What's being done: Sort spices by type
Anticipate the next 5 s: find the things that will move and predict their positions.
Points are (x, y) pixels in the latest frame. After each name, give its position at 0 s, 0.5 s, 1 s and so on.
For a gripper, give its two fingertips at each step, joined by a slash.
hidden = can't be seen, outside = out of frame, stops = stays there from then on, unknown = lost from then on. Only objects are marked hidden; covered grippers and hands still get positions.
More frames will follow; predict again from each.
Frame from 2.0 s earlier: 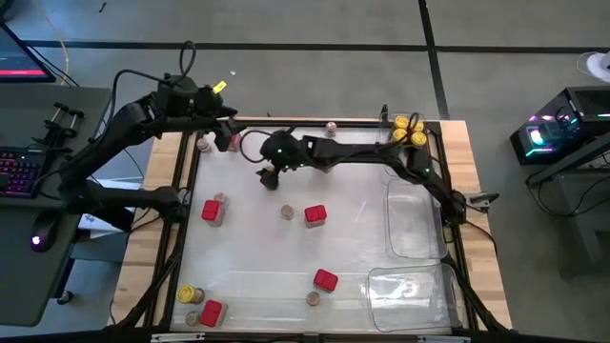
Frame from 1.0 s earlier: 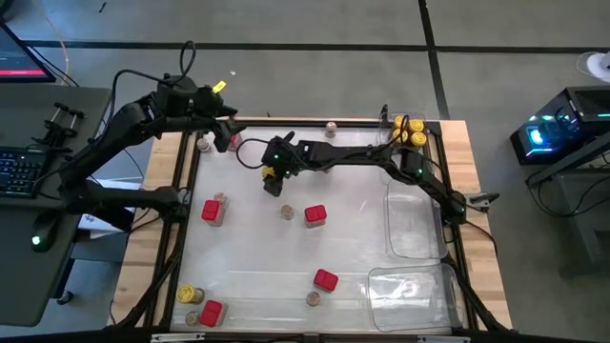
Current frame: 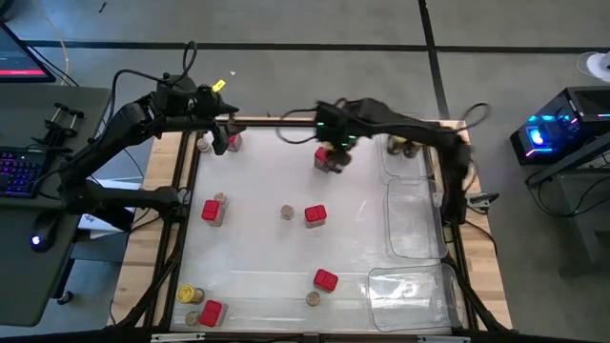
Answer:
yellow-capped spice jar: (331, 155) (396, 138) (397, 138) (397, 139) (399, 139) (412, 149) (417, 150) (415, 149) (411, 149) (406, 146) (405, 143)
robot's right gripper: (334, 157)/(338, 144) (384, 125)/(397, 124) (386, 120)/(398, 121) (386, 123)/(398, 123) (382, 122)/(395, 121) (403, 146)/(416, 143) (411, 145)/(425, 144) (411, 137)/(425, 136) (400, 139)/(413, 138) (401, 135)/(414, 135) (412, 136)/(425, 134)

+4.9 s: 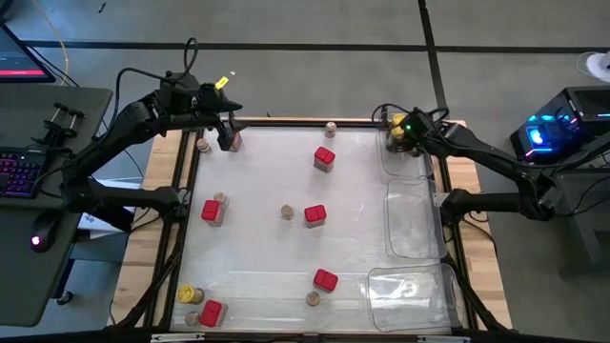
yellow-capped spice jar: (406, 144) (400, 141) (396, 135) (397, 131) (404, 121) (416, 140) (415, 149) (409, 159) stops
robot's right gripper: (409, 138)/(423, 136) (403, 138)/(416, 137) (381, 122)/(393, 121) (384, 122)/(396, 120) (394, 108)/(407, 105) (414, 138)/(427, 136) (410, 141)/(423, 142) (411, 140)/(427, 141) (403, 143)/(419, 144) (396, 164)/(412, 163) (403, 170)/(420, 167)

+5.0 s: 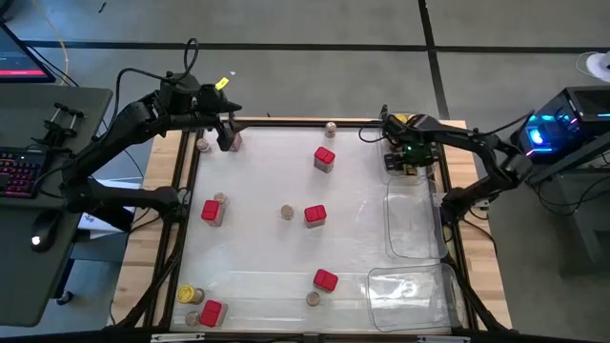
robot's right gripper: (403, 170)/(420, 167) (400, 170)/(416, 168) (395, 176)/(410, 173) (405, 173)/(409, 173) (408, 166)/(410, 165) (405, 163)/(421, 159) (400, 168)/(418, 167) (401, 174)/(420, 174) (405, 175)/(417, 175) (405, 168)/(418, 167) (409, 172)/(421, 169)

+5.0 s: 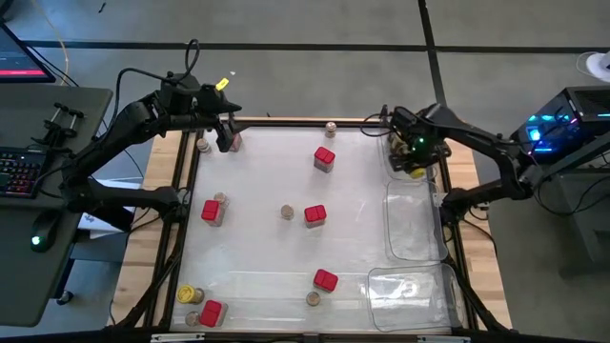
yellow-capped spice jar: (408, 161) (361, 167) (314, 173) (314, 186) (313, 189) (305, 183) (288, 161) (282, 140) (282, 131) (287, 131) (292, 131)
robot's left gripper: (241, 109)/(249, 125) (266, 111)/(270, 128) (297, 151)/(292, 170) (309, 168)/(302, 185) (312, 171)/(305, 189) (306, 176)/(302, 187) (284, 151)/(282, 162) (280, 138)/(280, 148) (277, 124)/(278, 136) (284, 131)/(284, 144) (288, 130)/(288, 143)
robot's right gripper: (409, 172)/(421, 169) (348, 152)/(356, 150) (314, 186)/(319, 181) (314, 199)/(319, 192) (313, 199)/(316, 192) (311, 196)/(315, 187) (307, 167)/(312, 159) (301, 146)/(306, 126) (297, 145)/(301, 125) (293, 149)/(296, 128) (294, 146)/(295, 132)

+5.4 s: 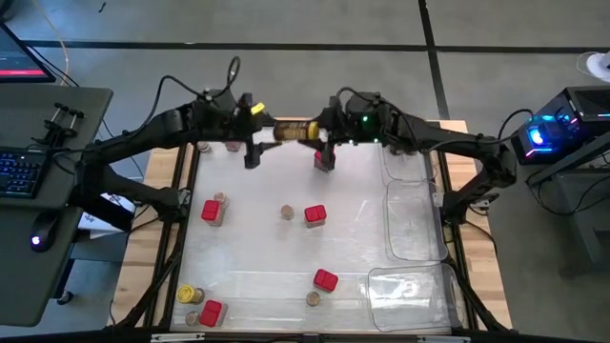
yellow-capped spice jar: (296, 131) (352, 139) (397, 146) (400, 146) (403, 144) (408, 147) (410, 148) (419, 154) (417, 156) stops
robot's left gripper: (279, 123)/(281, 144) (268, 137)/(270, 157) (266, 134)/(271, 150) (264, 136)/(267, 152) (246, 136)/(244, 153) (248, 140)/(246, 156) stops
robot's right gripper: (298, 141)/(301, 126) (355, 142)/(362, 132) (403, 158)/(414, 153) (406, 157)/(417, 152) (409, 155)/(421, 150) (409, 154)/(421, 151) (406, 151)/(419, 149) (415, 152)/(429, 153) (411, 156)/(424, 157) stops

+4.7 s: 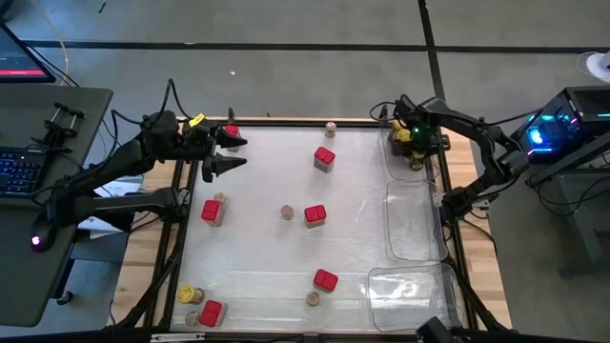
robot's left gripper: (247, 143)/(247, 160) (247, 142)/(247, 160) (247, 142)/(247, 160) (247, 143)/(247, 160) (247, 139)/(248, 157) (249, 139)/(250, 156) (253, 142)/(255, 158) (253, 144)/(255, 160) (253, 144)/(255, 160) (253, 144)/(255, 161) (223, 207)/(226, 219)
robot's right gripper: (410, 159)/(424, 158) (406, 160)/(425, 158) (410, 159)/(429, 157) (412, 144)/(431, 142) (413, 153)/(431, 151) (416, 155)/(416, 155) (417, 153)/(417, 153) (419, 155)/(419, 155) (422, 146)/(422, 146) (422, 138)/(422, 138) (366, 108)/(366, 108)

